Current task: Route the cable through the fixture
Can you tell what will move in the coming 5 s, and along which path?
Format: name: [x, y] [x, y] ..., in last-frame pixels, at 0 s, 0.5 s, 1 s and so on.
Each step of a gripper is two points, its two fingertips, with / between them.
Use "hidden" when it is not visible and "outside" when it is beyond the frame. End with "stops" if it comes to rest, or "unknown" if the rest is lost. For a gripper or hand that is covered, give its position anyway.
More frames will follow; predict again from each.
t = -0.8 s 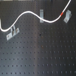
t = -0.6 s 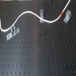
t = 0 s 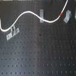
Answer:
white cable with red tape: [36, 15] [39, 17] [40, 18] [41, 18] [41, 18] [40, 18] [40, 17] [40, 18] [41, 19] stops
robot gripper: outside [63, 5]/[64, 4] [61, 6]/[62, 5] [65, 7]/[66, 6] [70, 7]/[71, 6] outside outside outside outside outside outside

